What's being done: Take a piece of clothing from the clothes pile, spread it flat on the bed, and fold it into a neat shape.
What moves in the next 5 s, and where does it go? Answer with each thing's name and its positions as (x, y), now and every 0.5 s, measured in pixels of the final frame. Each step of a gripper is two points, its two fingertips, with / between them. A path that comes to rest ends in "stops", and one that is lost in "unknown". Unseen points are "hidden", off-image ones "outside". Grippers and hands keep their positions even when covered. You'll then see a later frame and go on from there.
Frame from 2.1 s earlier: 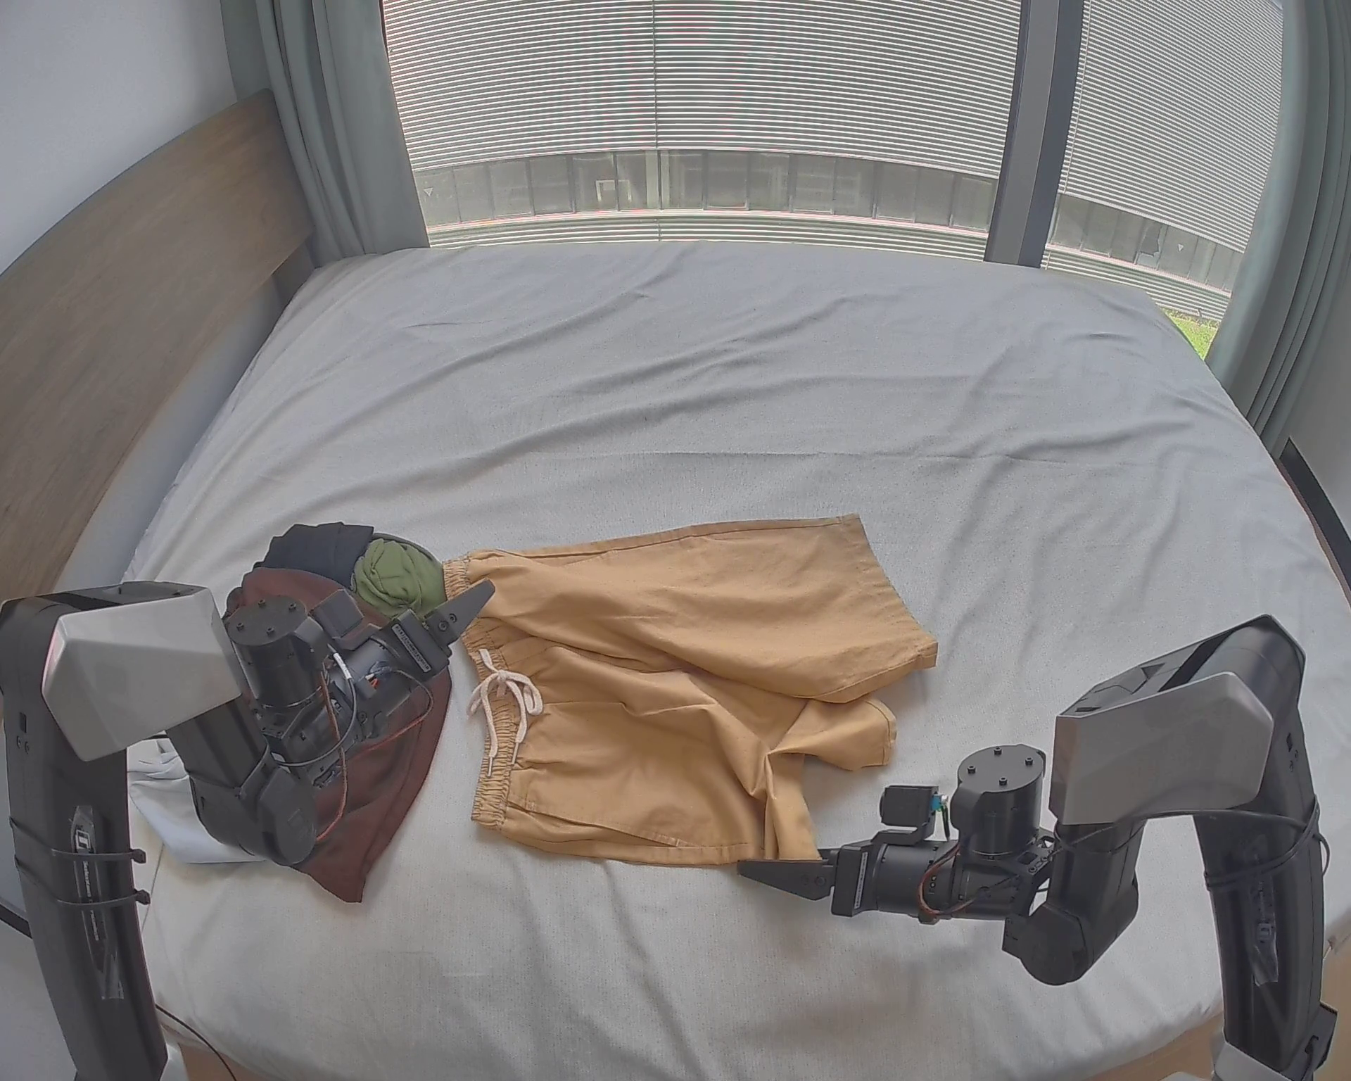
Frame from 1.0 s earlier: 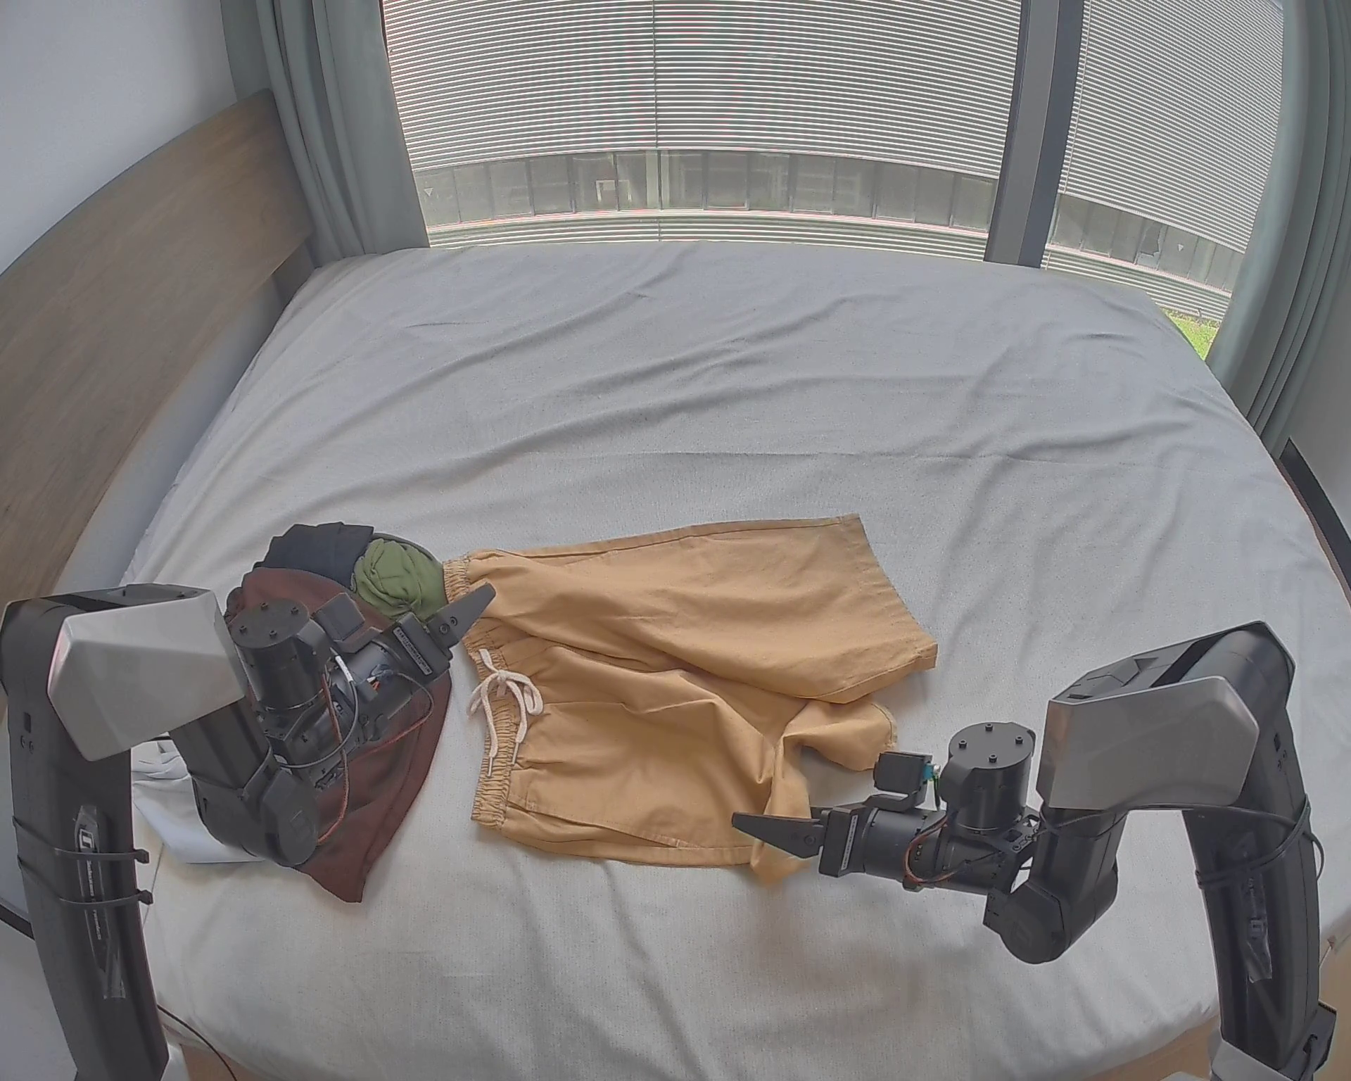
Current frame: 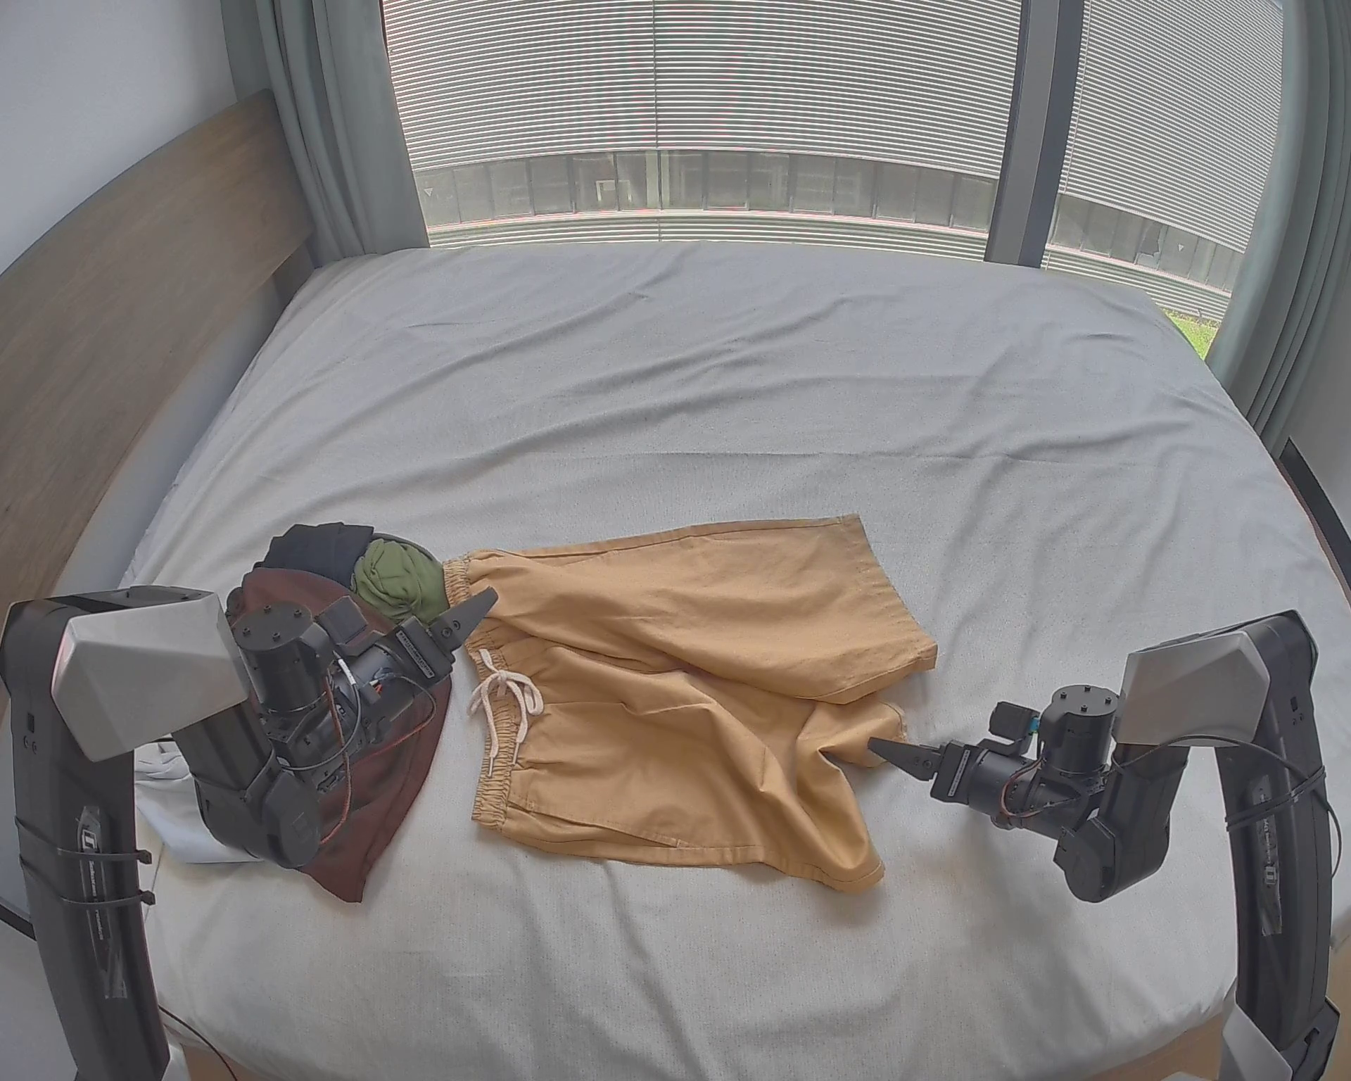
robot's right gripper: (878, 737)/(927, 746) (872, 742)/(920, 748) (881, 757)/(886, 757) (894, 744)/(896, 744) (890, 728)/(921, 733) (865, 736)/(910, 740) (877, 748)/(880, 748) (889, 730)/(892, 730) (901, 689)/(904, 689) (883, 669)/(885, 669) (875, 664)/(877, 664)

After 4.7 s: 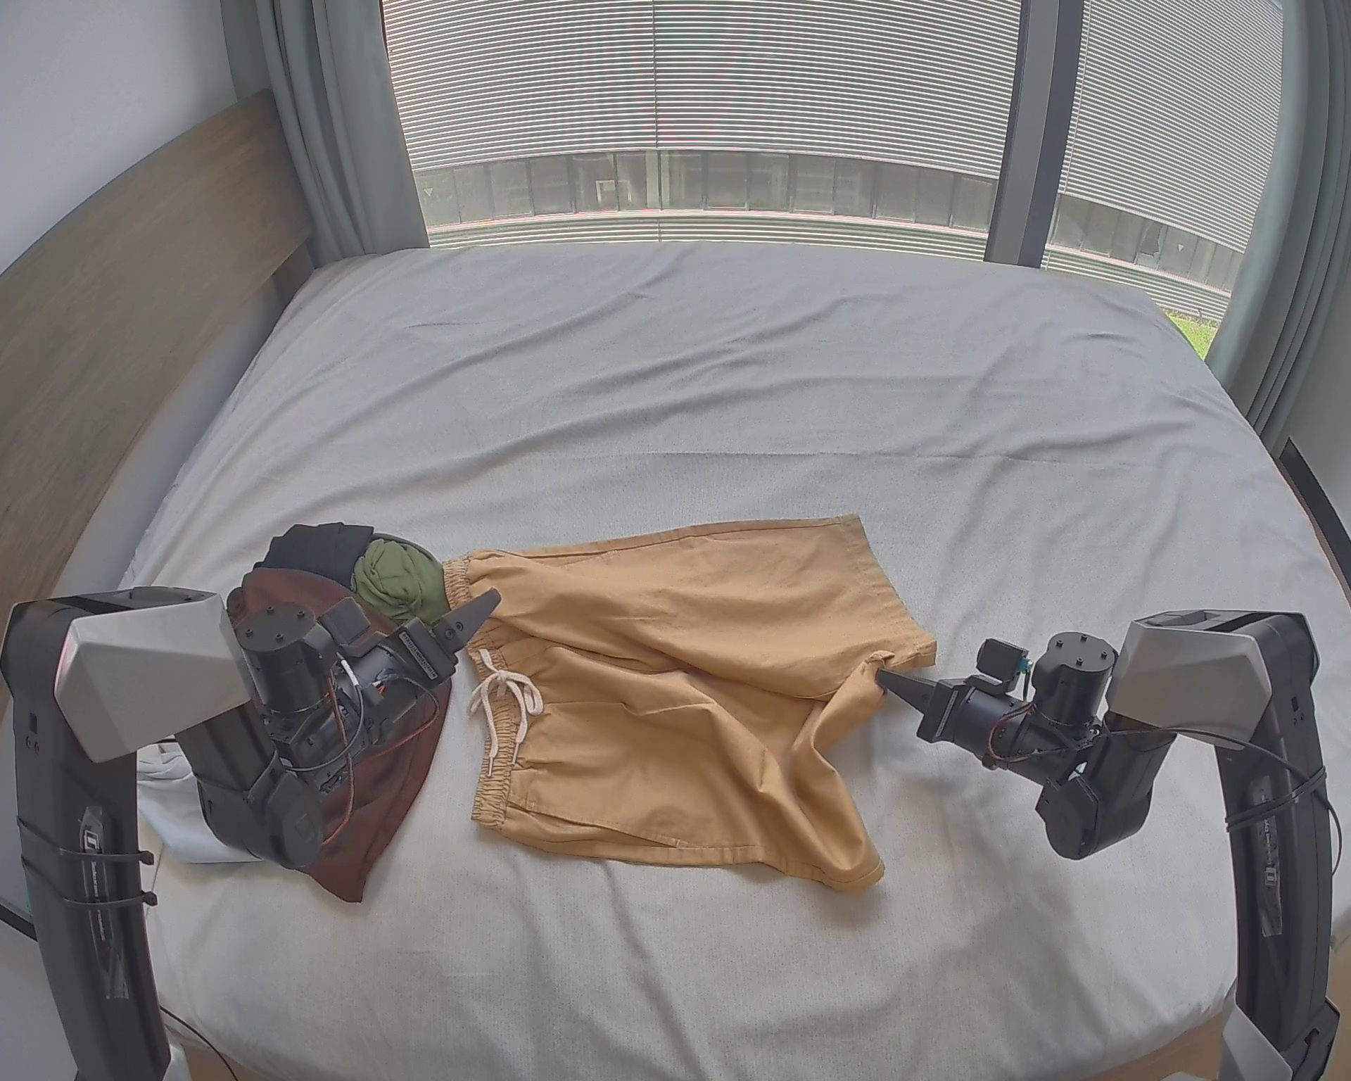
robot's right gripper: (881, 669)/(884, 669) (872, 654)/(875, 654) (880, 612)/(883, 612) (887, 620)/(898, 621) (843, 642)/(893, 646) (850, 652)/(872, 653) (868, 638)/(871, 638) (874, 588)/(877, 588) (899, 574)/(901, 574) (917, 576)/(919, 576) (869, 554)/(871, 554)

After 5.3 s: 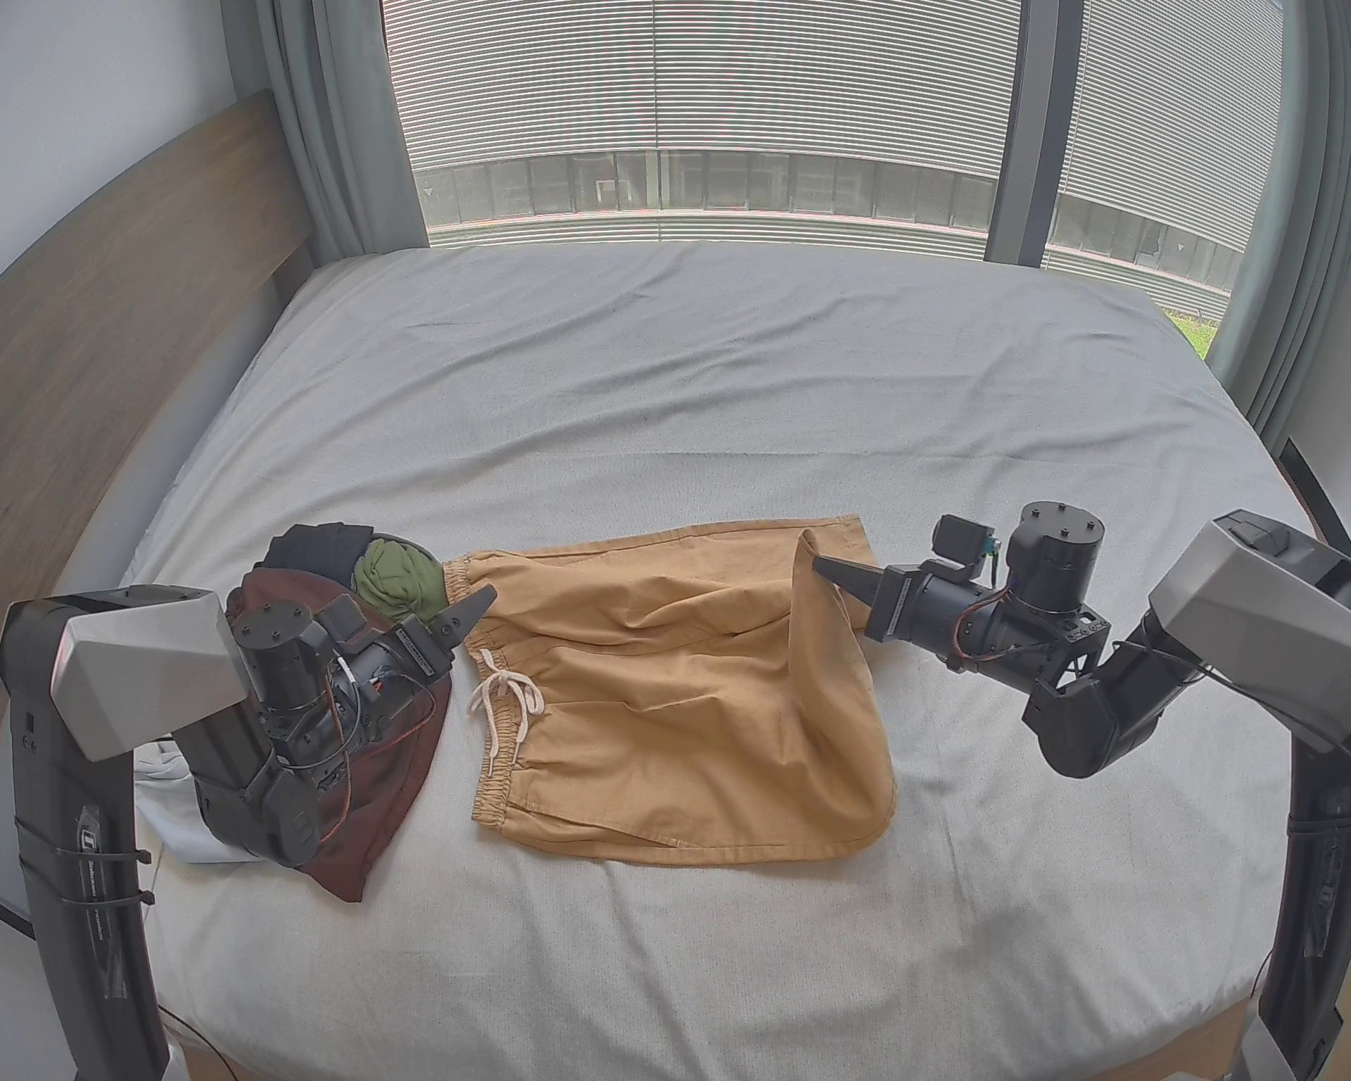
robot's right gripper: (818, 558)/(821, 558) (714, 611)/(717, 610) (673, 646)/(717, 639) (756, 659)/(820, 650) (759, 697)/(820, 685) (751, 729)/(808, 713) (756, 764)/(811, 743) (792, 816)/(845, 789) (841, 828)/(894, 811) (812, 825)/(864, 818) (801, 773)/(854, 768)

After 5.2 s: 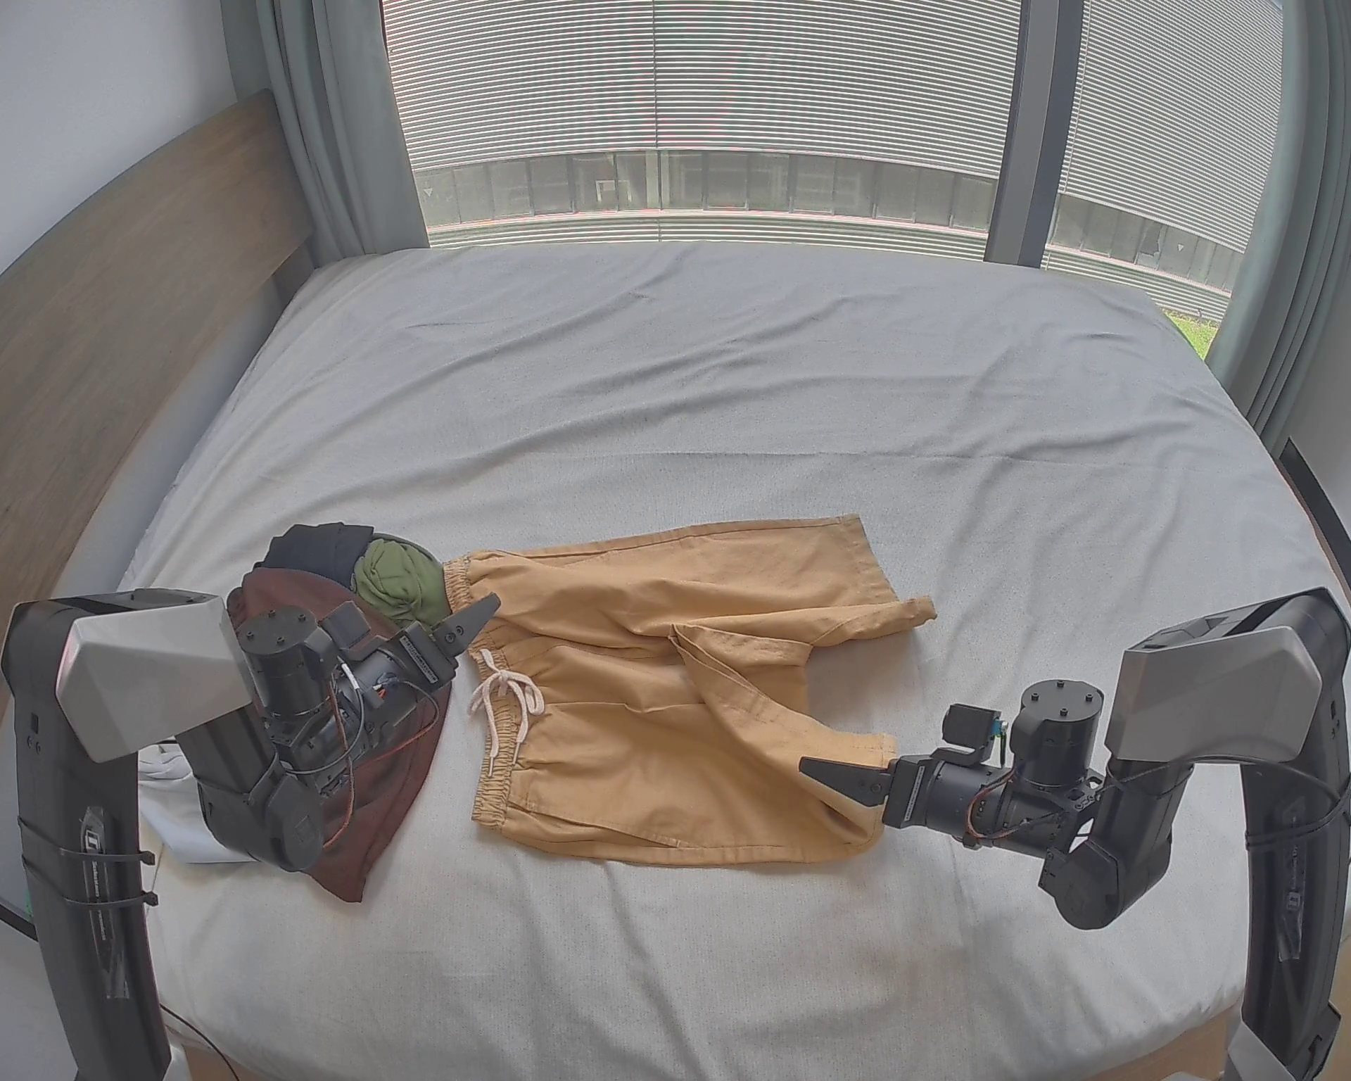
tan drawstring shorts: (678, 690) (678, 690) (686, 691) (708, 696) (725, 702) (735, 705) (735, 705) (735, 705) (735, 706) (727, 721) (718, 736)
robot's left gripper: (439, 634)/(493, 599) (439, 633)/(494, 599) (440, 634)/(494, 600) (438, 634)/(492, 600) (439, 661)/(494, 627) (451, 758)/(509, 735) (482, 818)/(544, 798) (506, 823)/(569, 806) (538, 817)/(542, 816) (491, 841)/(497, 840) (456, 870)/(461, 870)
robot's right gripper: (806, 758)/(860, 756) (827, 751)/(852, 751) (878, 741)/(881, 741) (968, 780)/(971, 780) (994, 814)/(998, 814) (985, 825)/(988, 825) (985, 824)/(988, 824) (984, 822)/(988, 822) (986, 821)/(989, 821) (988, 847)/(992, 847) (988, 887)/(992, 887)

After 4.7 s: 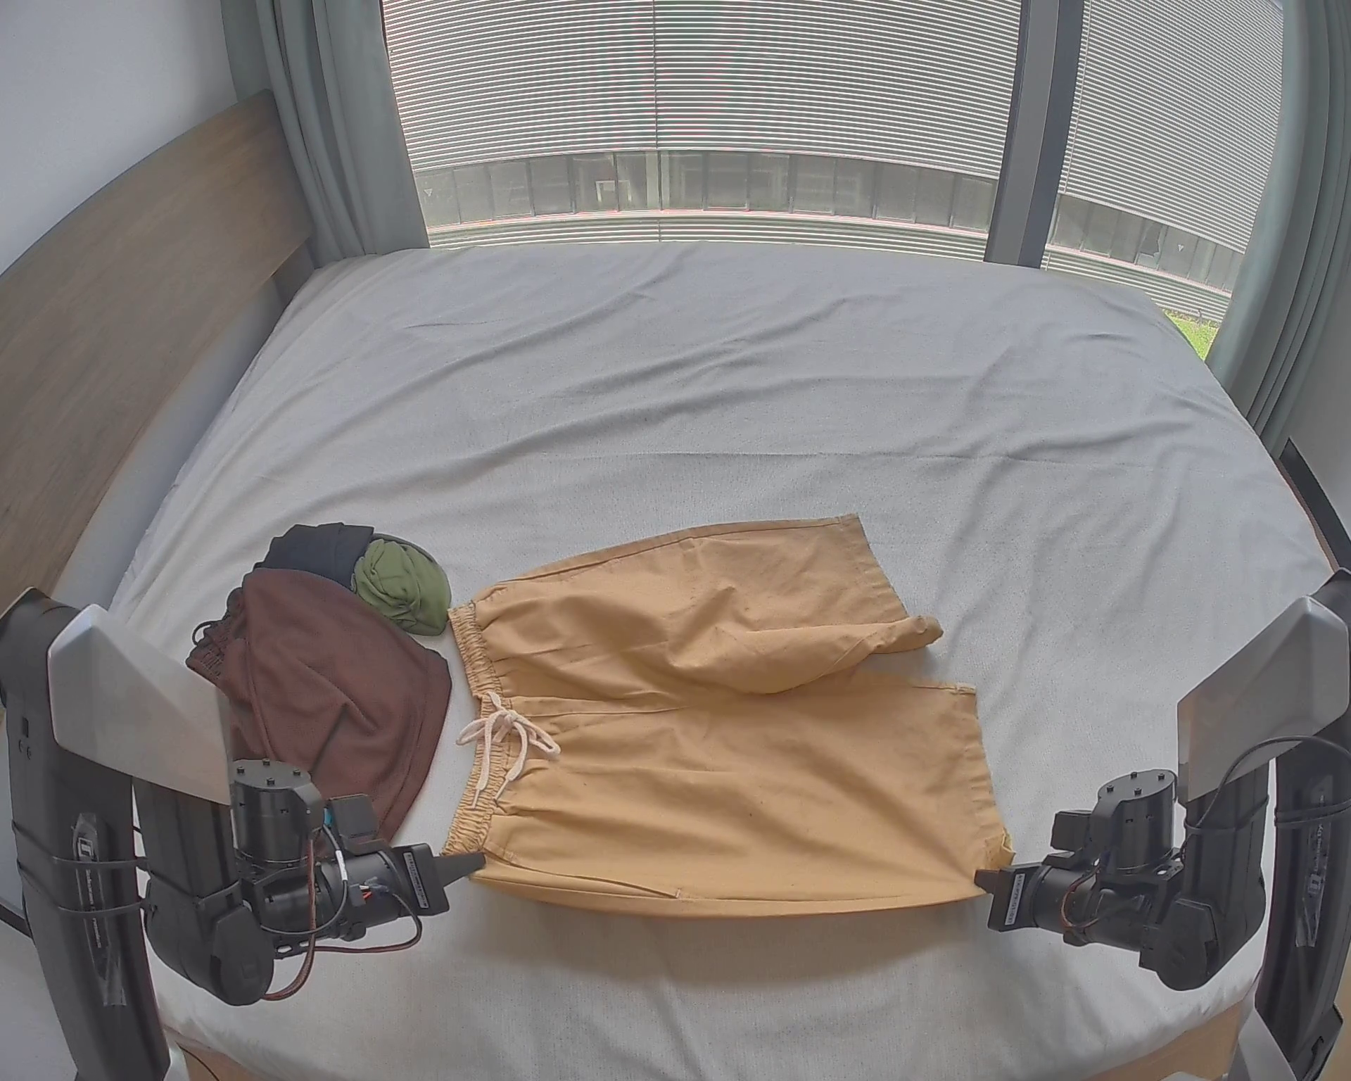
tan drawstring shorts: (722, 731) (716, 739) (712, 755) stops
robot's left gripper: (469, 854)/(474, 853) (452, 872)/(458, 872) (417, 856)/(483, 850) (408, 819)/(476, 812) (418, 813)/(485, 804) (424, 822)/(491, 813) (425, 828)/(492, 820) (422, 838)/(489, 828) (420, 871)/(488, 859) (436, 874)/(471, 868) (452, 872)/(457, 870)
robot's right gripper: (987, 868)/(991, 867) (988, 891)/(992, 891) (964, 862)/(1042, 857) (966, 678)/(1033, 695) (910, 581)/(966, 605) (857, 604)/(912, 624) (863, 648)/(919, 665) (892, 666)/(950, 683) (973, 660)/(1030, 682) (983, 654)/(1039, 677) (976, 758)/(1039, 759)

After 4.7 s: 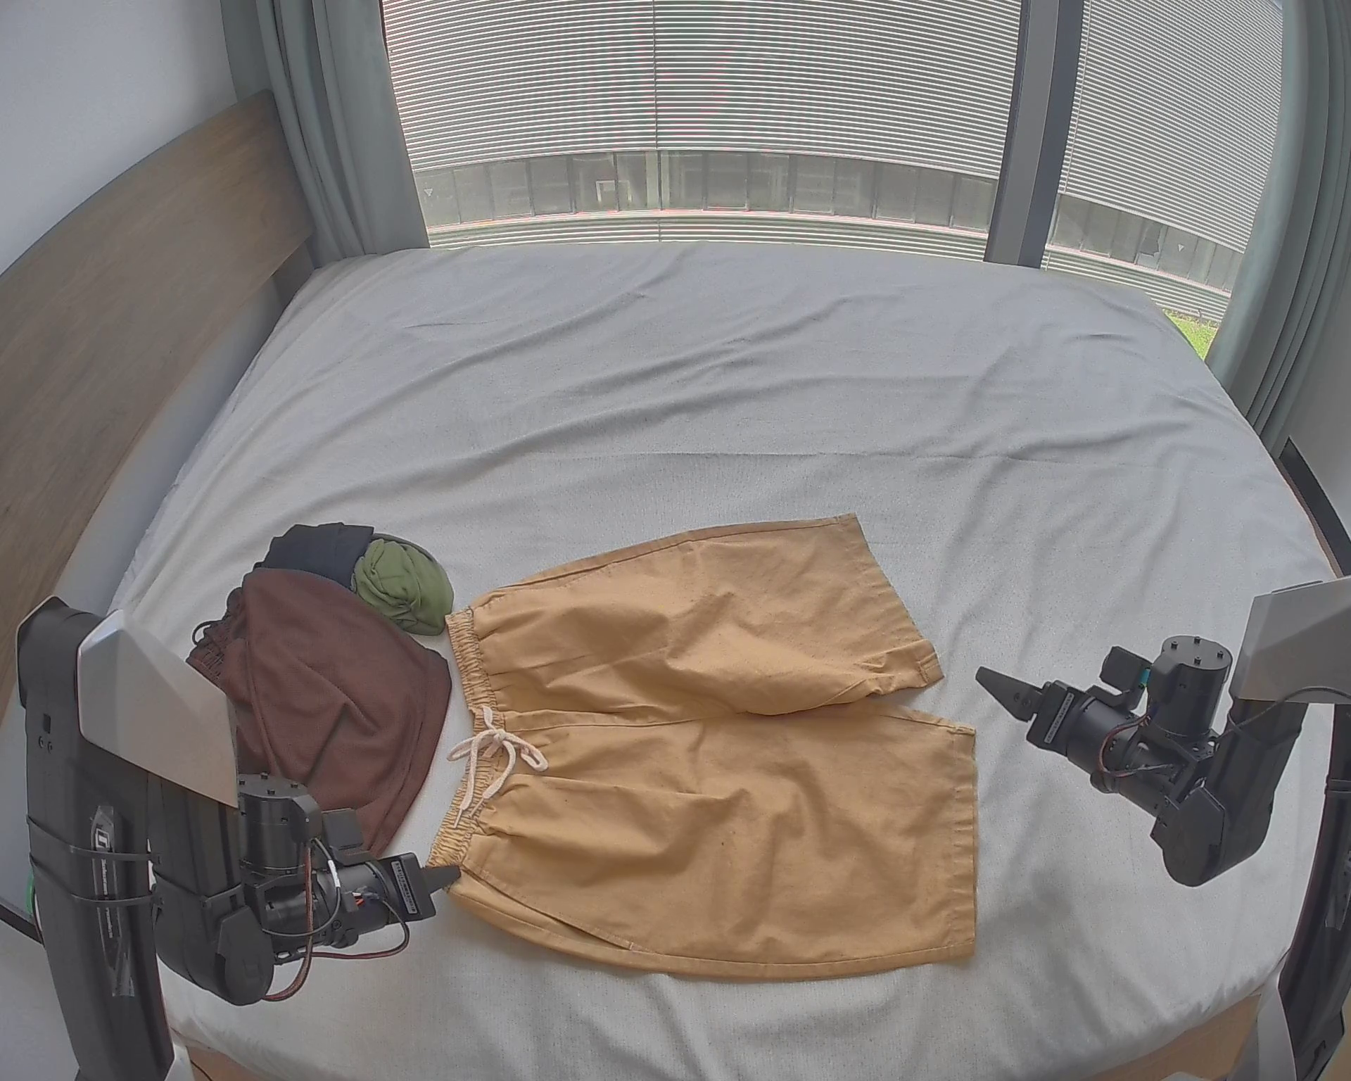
tan drawstring shorts: (711, 758) (711, 758) (711, 758) (711, 758) (711, 758) (713, 761) (712, 767) (710, 759) (708, 734) (707, 708) (717, 688)
robot's left gripper: (451, 871)/(456, 870) (454, 873)/(459, 872) (456, 876)/(461, 875) (456, 877)/(461, 876) (456, 877)/(462, 876) (455, 878)/(461, 877) (453, 928)/(459, 929) (460, 897)/(466, 896) (476, 822)/(481, 821) (471, 789)/(475, 787) (466, 760)/(471, 758)
robot's right gripper: (984, 667)/(1040, 688) (965, 838)/(1032, 828) (936, 938)/(1005, 920) (909, 951)/(977, 937) (942, 940)/(946, 939) (951, 947)/(955, 946) (957, 943)/(961, 942) (967, 892)/(971, 890) (985, 811)/(989, 810) (980, 744)/(984, 743) (977, 680)/(980, 680)

